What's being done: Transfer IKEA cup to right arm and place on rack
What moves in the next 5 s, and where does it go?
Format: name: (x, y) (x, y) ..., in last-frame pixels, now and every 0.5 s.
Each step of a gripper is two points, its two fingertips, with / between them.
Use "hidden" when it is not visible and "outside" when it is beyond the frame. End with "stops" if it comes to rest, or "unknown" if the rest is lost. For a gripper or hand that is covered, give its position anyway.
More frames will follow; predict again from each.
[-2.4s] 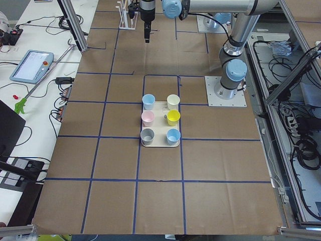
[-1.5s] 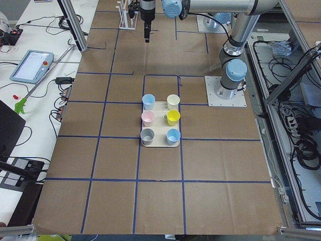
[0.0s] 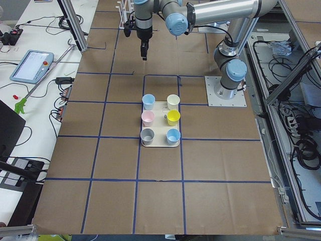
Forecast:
light blue cup: (148, 102) (148, 102) (148, 102) (148, 102) (148, 102) (148, 102) (148, 103) (148, 103) (146, 101) (143, 94) (137, 80)
robot's left gripper: (145, 61)/(147, 50) (144, 74)/(146, 63) (146, 85)/(148, 74) (145, 95)/(147, 84) (146, 98)/(148, 87) (150, 101)/(151, 90) (150, 102)/(151, 91) (150, 101)/(151, 95) (150, 98)/(150, 98) (144, 89)/(144, 89) (139, 74)/(139, 73)
robot's right gripper: outside outside outside outside outside (150, 2)/(151, 1) (147, 3)/(152, 7) (149, 6)/(154, 13) (146, 5)/(151, 14) (145, 4)/(150, 15) (147, 1)/(151, 12)

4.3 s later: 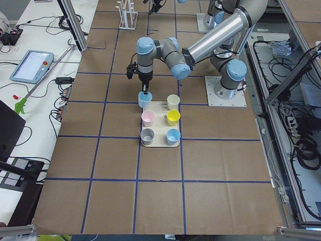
light blue cup: (145, 99) (139, 85) (133, 68) (125, 50) (117, 31) (121, 25) (127, 21) (132, 18) (136, 15) (139, 13) (140, 12)
robot's left gripper: (146, 94)/(146, 93) (141, 78)/(141, 78) (134, 65)/(134, 64) (125, 47)/(125, 47) (121, 28)/(121, 28) (127, 22)/(127, 22) (136, 20)/(136, 20) (141, 15)/(141, 15) (145, 11)/(145, 11) (147, 12)/(147, 12) (147, 12)/(147, 12)
robot's right gripper: (145, 4)/(149, 14) (147, 2)/(151, 13) outside/(150, 12) outside/(150, 10) outside/(150, 11) outside/(150, 10) outside/(149, 10) outside/(150, 10) outside/(148, 8) outside/(147, 6) outside/(147, 11)

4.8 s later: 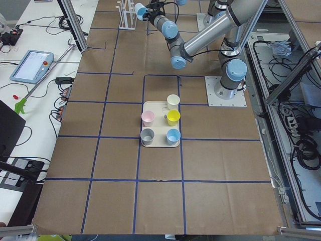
light blue cup: (140, 12) (140, 12) (140, 12) (140, 12) (140, 12) (140, 12) (141, 12) (141, 11) (141, 11) (140, 10) (134, 7)
robot's left gripper: (147, 12)/(147, 12) (147, 12)/(147, 12) (147, 12)/(147, 12) (146, 12)/(147, 12) (146, 12)/(147, 12) (146, 12)/(147, 12) (146, 12)/(147, 12) (146, 12)/(147, 12) (142, 13)/(149, 11) (140, 13)/(153, 10) (138, 21)/(150, 16)
robot's right gripper: outside/(146, 8) (142, 0)/(146, 13) (140, 2)/(145, 14) (138, 3)/(143, 15) (136, 3)/(140, 16) (135, 4)/(140, 16) (135, 5)/(139, 16) (135, 6)/(138, 15) (135, 6)/(139, 15) (134, 6)/(138, 15) (129, 0)/(132, 9)

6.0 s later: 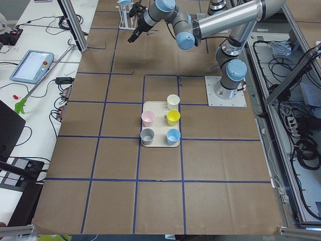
light blue cup: (124, 1) (121, 1) (118, 0) (116, 0) (115, 2) (116, 4) (118, 7) (119, 11) stops
robot's left gripper: (130, 42)/(136, 32) (140, 44)/(143, 33) (148, 47)/(149, 37) (154, 58)/(154, 48) (162, 76)/(162, 64) (172, 89)/(171, 77) (173, 95)/(173, 83) (175, 98)/(173, 87) (173, 101)/(172, 90) (173, 102)/(172, 92) (173, 99)/(173, 98)
robot's right gripper: outside outside outside outside (111, 0)/outside (112, 3)/outside (113, 4)/outside (114, 4)/outside outside outside outside

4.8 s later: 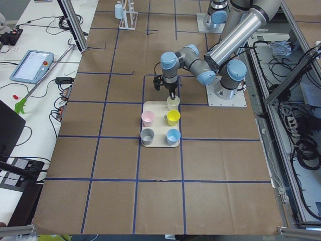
cream cup: (173, 103) (170, 103) (162, 96) (149, 80) (135, 63) (122, 45) (122, 34) (122, 22) (128, 18) (134, 15) (137, 12)
robot's left gripper: (173, 101)/(173, 95) (172, 98)/(172, 98) (161, 90)/(160, 89) (149, 73)/(149, 73) (138, 58)/(138, 57) (126, 41)/(126, 40) (123, 29)/(123, 28) (127, 20)/(127, 19) (135, 19)/(135, 19) (141, 16)/(141, 16) (145, 12)/(145, 12)
robot's right gripper: outside outside outside outside outside outside outside outside outside/(142, 3) outside/(142, 6) outside/(142, 8)

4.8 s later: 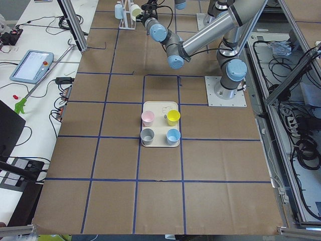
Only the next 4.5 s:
cream cup: (136, 13) (139, 11) (140, 9) stops
robot's right gripper: outside/(142, 7) outside/(142, 11) (137, 1)/(142, 14) outside/(139, 10) outside/(140, 11) outside/(141, 13) outside/(140, 13) (133, 0)/(138, 14) (133, 1)/(137, 14) (133, 4)/(136, 13)

